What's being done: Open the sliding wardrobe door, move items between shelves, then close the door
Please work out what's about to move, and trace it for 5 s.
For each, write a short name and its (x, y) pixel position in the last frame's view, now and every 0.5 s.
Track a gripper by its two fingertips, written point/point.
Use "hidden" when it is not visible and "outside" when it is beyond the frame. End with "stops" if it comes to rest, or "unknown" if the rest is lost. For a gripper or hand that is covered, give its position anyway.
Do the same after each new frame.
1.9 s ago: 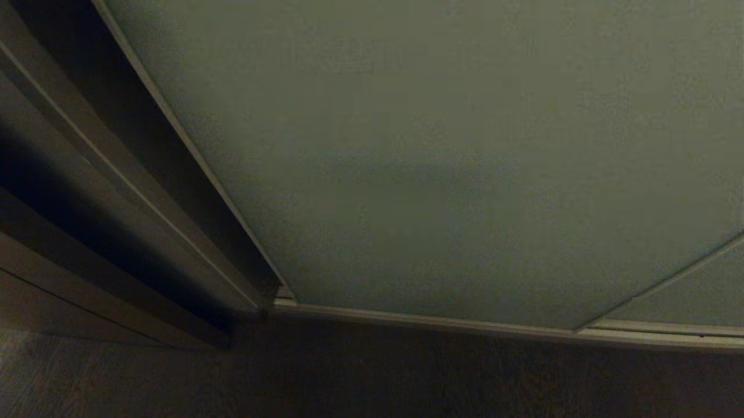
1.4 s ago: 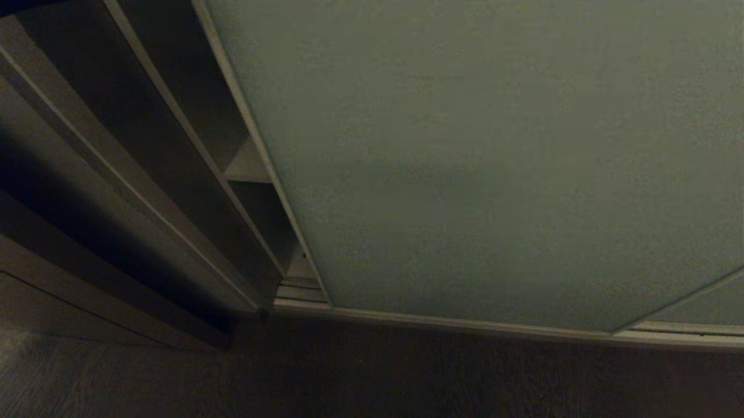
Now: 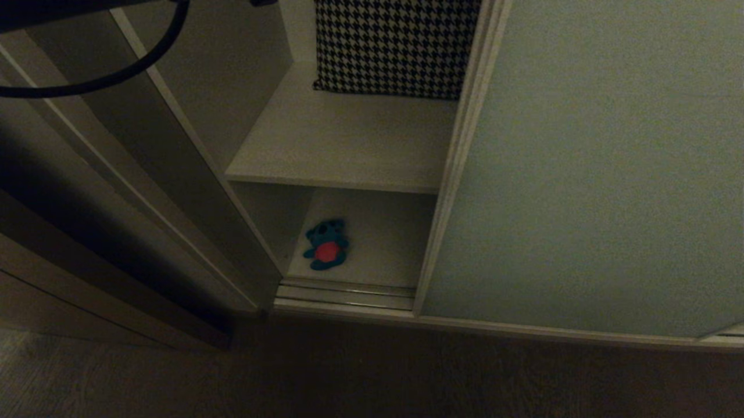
pale green sliding wardrobe door: (599, 172) (619, 185) (638, 197) (657, 210) (666, 222) (673, 238) (677, 249) (678, 253) (681, 259) (685, 269) (688, 271)
blue koala plush toy: (327, 244) (327, 244) (327, 244) (327, 244) (327, 244) (327, 244) (327, 243) (327, 242) (325, 232) (320, 214) (315, 195)

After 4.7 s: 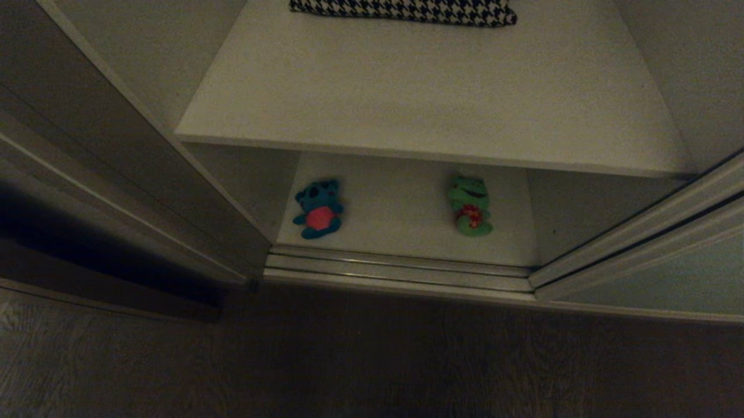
pale green sliding wardrobe door: (686, 272) (689, 270) (691, 267) (693, 261) stops
blue koala plush toy: (319, 208) (313, 188) (306, 167) (298, 148) stops
robot's left gripper: outside outside outside outside outside (88, 414)/(89, 414) (212, 339)/(213, 339) (265, 239)/(266, 239) (258, 202)/(289, 200) (255, 194)/(298, 183) (268, 186)/(311, 169)

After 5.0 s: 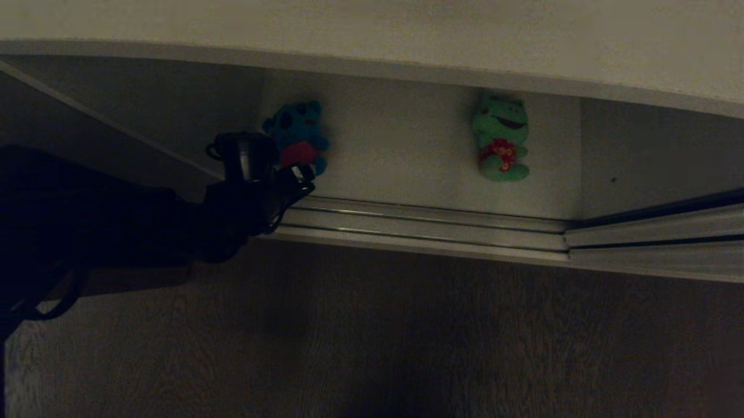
blue koala plush toy: (296, 143) (299, 142) (303, 141) (305, 145) (302, 160) (300, 175) (251, 243) (199, 313) (87, 373) (44, 415) (63, 417)
robot's left gripper: (268, 186)/(311, 169) (275, 177)/(317, 159) (284, 176)/(322, 159) (301, 167)/(312, 163) (311, 181)/(317, 179) (294, 199)/(302, 197) (256, 267)/(265, 267) (169, 355)/(180, 357) outside outside outside

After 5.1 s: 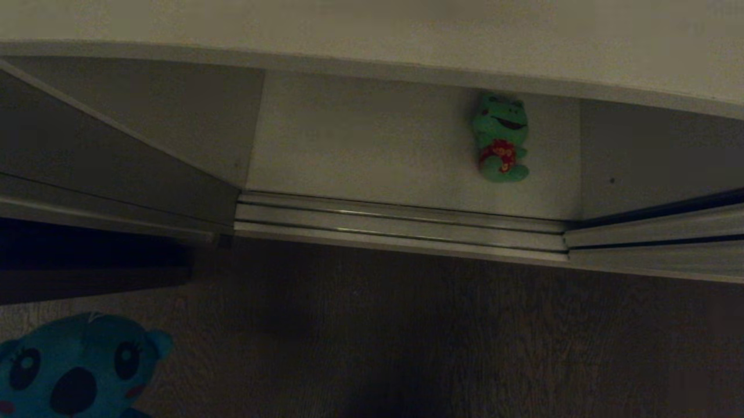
pale green sliding wardrobe door: (694, 259) (692, 261) (690, 266) (687, 270) (684, 270) (680, 263) stops
blue koala plush toy: (66, 417) (58, 416) (53, 416) (55, 416) (56, 417) (56, 417) (56, 417) (30, 311) (73, 199) (222, 80) (283, 89)
robot's left gripper: outside outside outside outside outside outside outside outside (23, 235)/(36, 239) (205, 113)/(214, 114) (273, 123)/(280, 123)

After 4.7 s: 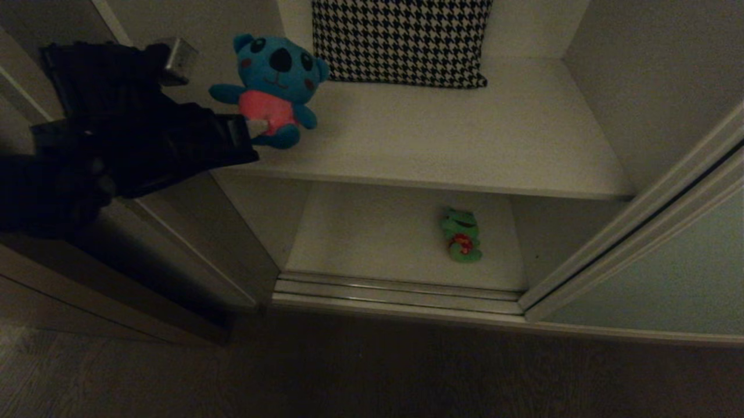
blue koala plush toy: (273, 91) (291, 87) (295, 92) (295, 91) (292, 96) stops
robot's left gripper: (255, 125)/(262, 125) (279, 118)/(286, 118) (285, 122)/(292, 122) (281, 119)/(297, 119) (264, 104)/(301, 101) (204, 70)/(265, 63) (1, 267)/(89, 283) outside outside outside outside

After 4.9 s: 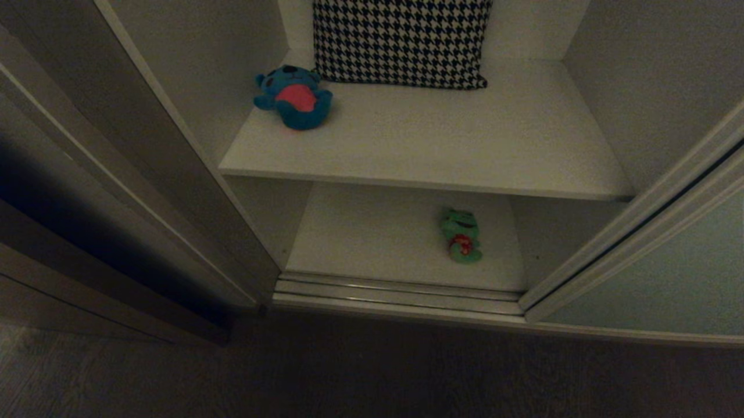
pale green sliding wardrobe door: (679, 258) (679, 258) (679, 258) (679, 258) (679, 258) (679, 258) (679, 258) (680, 261) (686, 273) (695, 287) (701, 294)
blue koala plush toy: (293, 96) (293, 96) (293, 96) (293, 96) (293, 96) (293, 96) (293, 96) (299, 97) (329, 97) (369, 96) (396, 96)

